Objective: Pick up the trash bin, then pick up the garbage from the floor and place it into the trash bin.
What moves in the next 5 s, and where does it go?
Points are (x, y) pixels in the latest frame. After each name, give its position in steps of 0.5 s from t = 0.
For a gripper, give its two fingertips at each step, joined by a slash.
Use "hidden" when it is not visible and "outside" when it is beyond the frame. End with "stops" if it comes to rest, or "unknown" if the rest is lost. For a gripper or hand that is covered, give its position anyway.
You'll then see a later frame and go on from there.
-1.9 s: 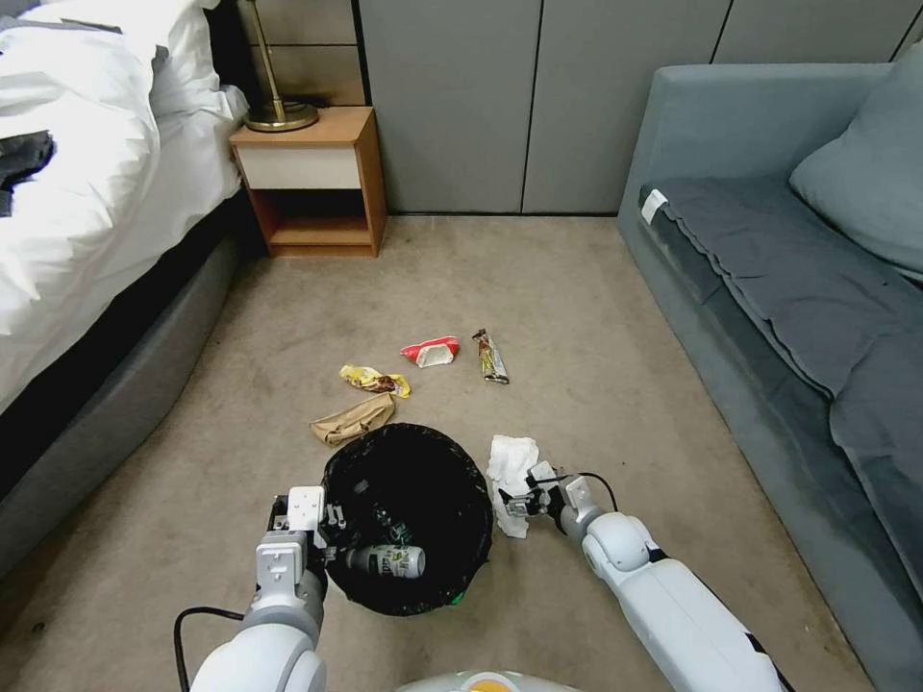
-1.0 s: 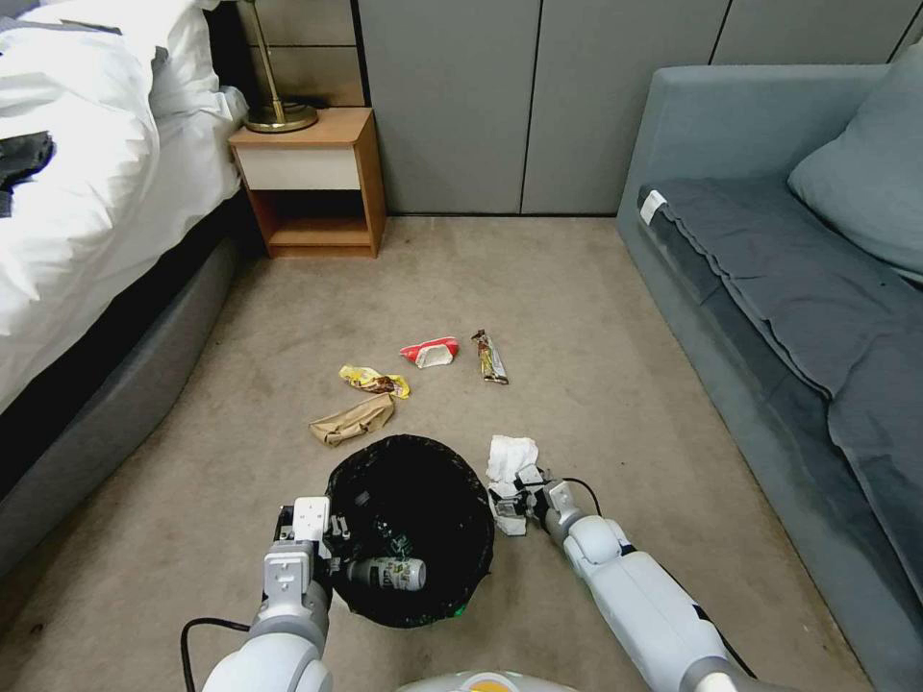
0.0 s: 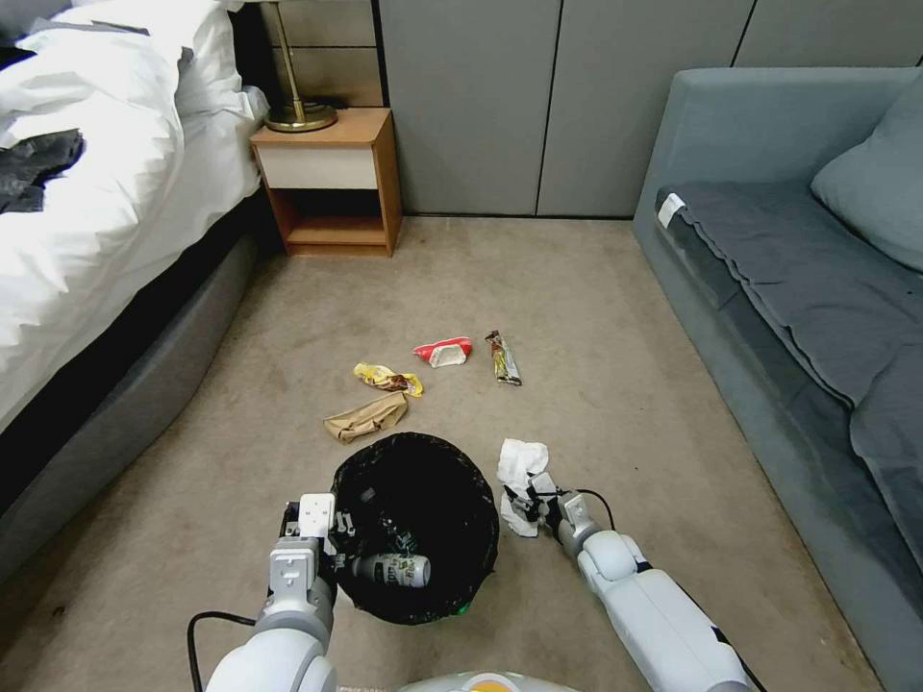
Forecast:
black trash bin: (415, 528) (417, 526) (417, 524) (416, 523) (418, 524) (418, 522) (418, 520) (422, 522) (425, 522) (433, 519) (436, 516)
crumpled white tissue: (522, 486) (524, 489) (527, 480) (503, 441) (452, 445) (420, 535) (429, 516) (444, 481) (453, 495) (414, 532) (408, 519)
robot's left gripper: (336, 494)/(337, 494) (339, 491)/(340, 490) (339, 491)/(340, 491) (338, 488)/(339, 488) (340, 491)/(341, 491) (340, 487)/(341, 487) (341, 484)/(342, 484) (343, 486)/(344, 486) (346, 488)/(348, 488) (353, 483)/(354, 483) (358, 481)/(359, 481)
robot's right gripper: (537, 486)/(515, 499) (537, 491)/(531, 494) (537, 487)/(537, 487) (515, 398)/(515, 398) (422, 442)/(422, 443) (416, 522)/(415, 522) (425, 504)/(417, 518) (442, 459)/(409, 503) (466, 472)/(426, 531) (464, 505)/(427, 563) (451, 509)/(409, 561)

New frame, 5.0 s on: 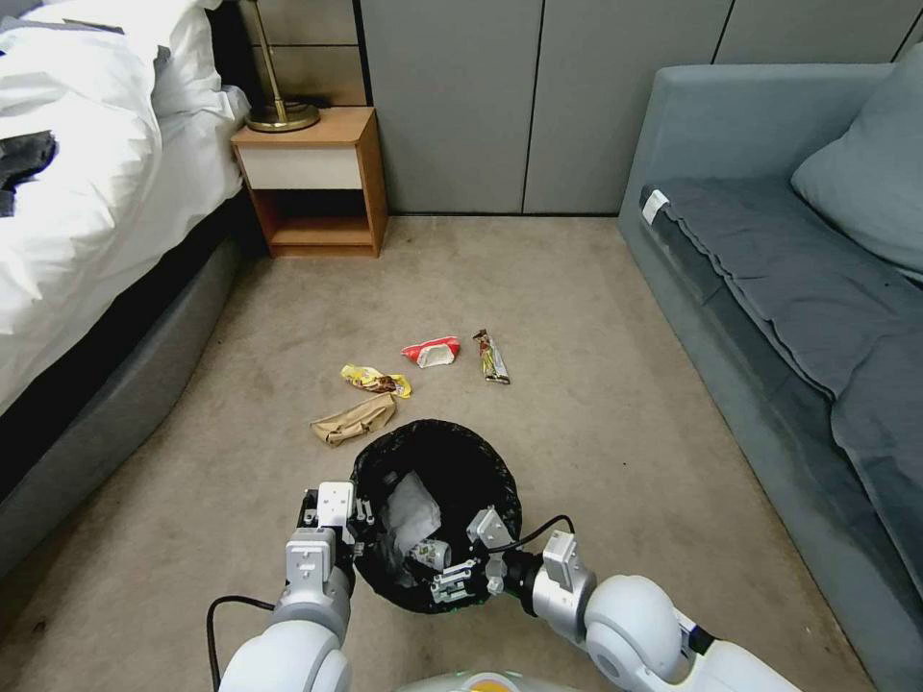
black trash bin: (436, 516) (428, 515) (418, 515) (412, 512) stops
crumpled white tissue: (408, 519) (402, 520) (393, 520) (387, 517) stops
small white and clear wrapper: hidden hidden hidden hidden hidden (494, 468) (529, 473) (529, 473) (530, 483) (534, 509) (535, 520)
long brown snack wrapper: (492, 358) (492, 358) (492, 358) (498, 358) (530, 362) (593, 374) (649, 391) (649, 391) (651, 398) (658, 417) (660, 424)
robot's left gripper: (358, 481)/(359, 481) (351, 480)/(352, 480) (339, 486)/(340, 486) (335, 479)/(336, 479) stops
robot's right gripper: (451, 509)/(409, 561) (460, 480)/(414, 540) (506, 402)/(441, 450) (548, 400)/(480, 430) (558, 399)/(491, 423) (557, 400)/(490, 426) (581, 396)/(514, 416) (608, 399)/(541, 414) stops

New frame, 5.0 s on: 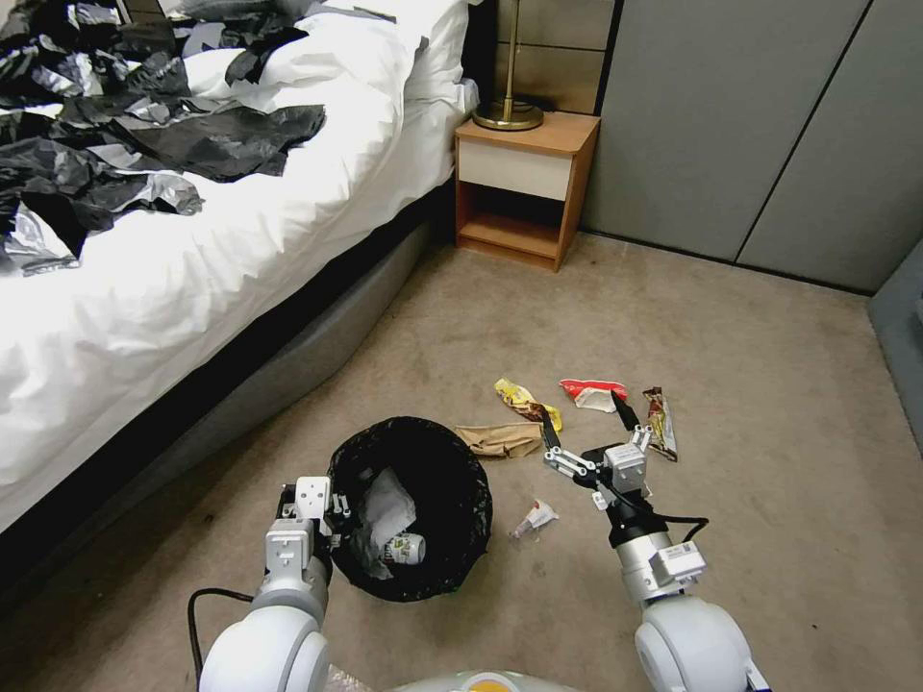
black trash bin: (411, 509) (412, 509) (411, 513) (410, 515) (409, 517) (408, 520) (405, 524) stops
robot's left gripper: (333, 476)/(334, 476) (335, 476)/(336, 476) (334, 479)/(335, 479) (329, 482)/(330, 482) (331, 484)/(332, 484) (330, 486)/(331, 486) (328, 496)/(329, 496) (328, 501)/(329, 501) stops
robot's right gripper: (611, 394)/(545, 411) (614, 377)/(547, 394) (615, 367)/(552, 380) (580, 441)/(529, 455) (579, 482)/(533, 497) (564, 483)/(519, 495) (555, 488)/(510, 495) (557, 503)/(511, 511) (561, 519)/(515, 526) (557, 517)/(515, 523) (547, 513)/(523, 515)

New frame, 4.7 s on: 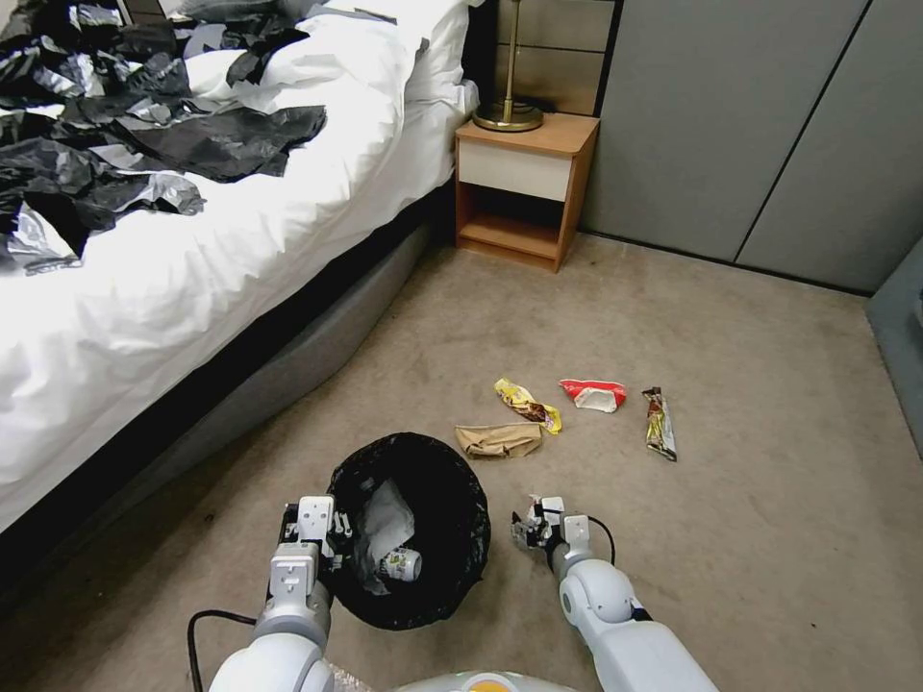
small white and clear wrapper: (534, 518) (537, 509) (537, 506) (535, 479) (482, 378) (394, 476) (398, 509) (406, 518) (411, 514) stops
robot's left gripper: (334, 500)/(335, 500) (335, 499)/(335, 499) (336, 499)/(336, 499) (338, 496)/(338, 496) (342, 499)/(342, 499) (342, 497)/(343, 497) (340, 491)/(341, 491) (340, 489)/(341, 489) (342, 492)/(342, 492) (344, 489)/(345, 489) (347, 485)/(348, 485)
robot's right gripper: (552, 515)/(514, 519) (543, 513)/(530, 515) (536, 512)/(536, 512) (535, 479)/(534, 479) (469, 379)/(469, 379) (388, 487)/(388, 487) (401, 528)/(399, 531) (418, 499)/(392, 543) (439, 466)/(392, 538) (582, 356)/(504, 389) (666, 412)/(588, 424)

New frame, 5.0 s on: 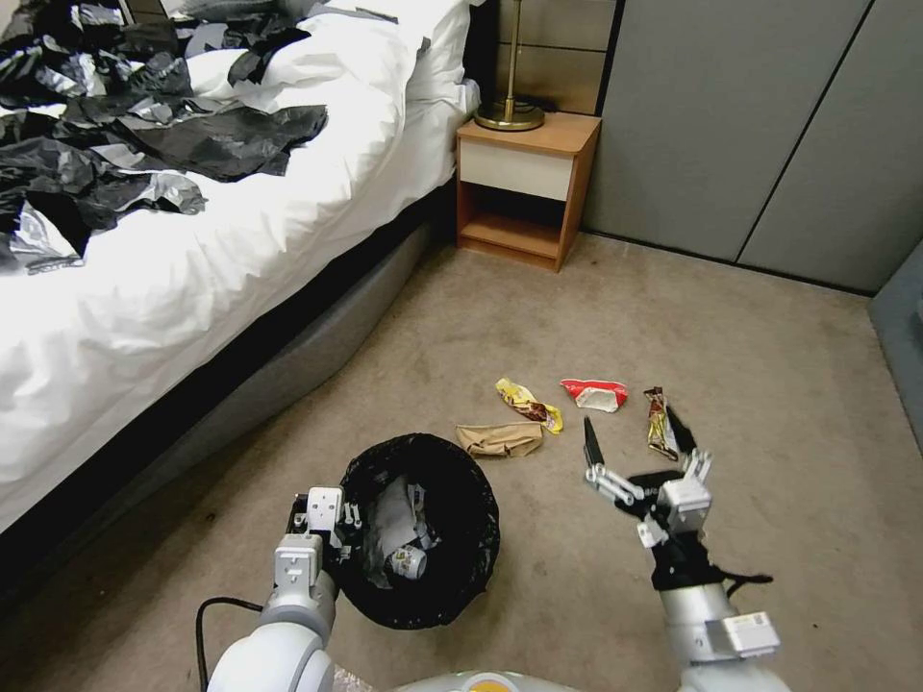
small white and clear wrapper: (417, 510) (428, 510) (424, 509) (427, 506) (430, 502) stops
long brown snack wrapper: (662, 424) (660, 424) (627, 411) (607, 407) (586, 402) (565, 398) (571, 434) (580, 474) (586, 493) stops
robot's right gripper: (666, 412)/(588, 424) (678, 424)/(601, 437) (677, 424)/(600, 434) (671, 412)/(595, 423) (659, 416)/(585, 428) (657, 415)/(584, 428) (655, 413)/(583, 426) (652, 413)/(581, 426) (650, 402)/(578, 417) (630, 365)/(561, 381) (593, 416)/(537, 428)

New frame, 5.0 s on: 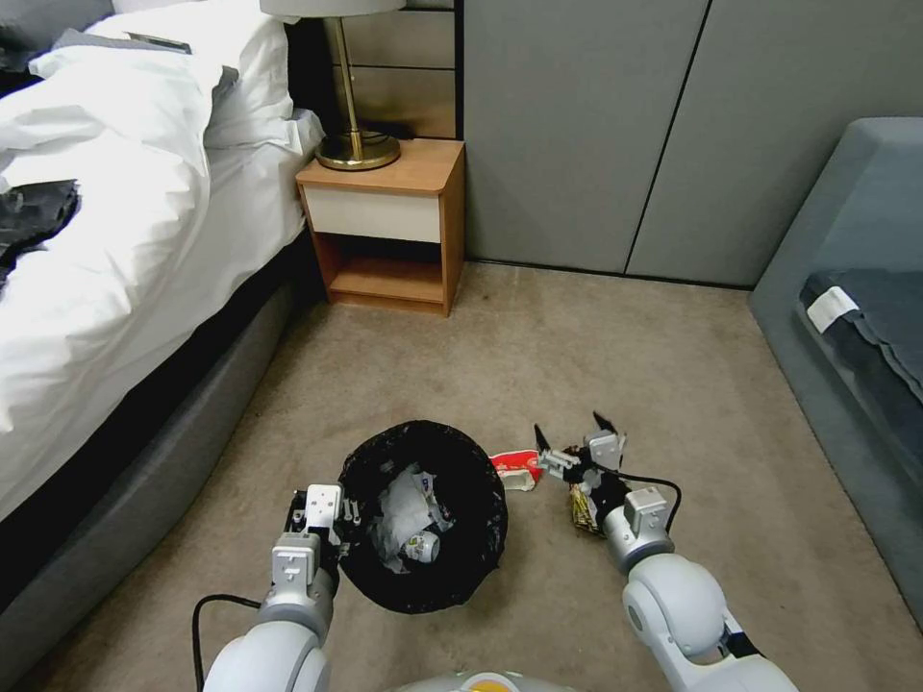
long brown snack wrapper: (586, 493) (586, 493) (586, 493) (586, 493) (586, 493) (586, 493) (586, 493) (586, 490) (594, 483) (570, 434) (532, 378)
robot's right gripper: (593, 416)/(537, 428) (590, 466)/(539, 479) (587, 489)/(538, 503) (588, 498)/(541, 512) (595, 486)/(548, 499) (598, 480)/(553, 493) (607, 494)/(566, 504) (599, 494)/(579, 499) (594, 495)/(594, 495) (590, 450)/(590, 450) (466, 413)/(466, 413)

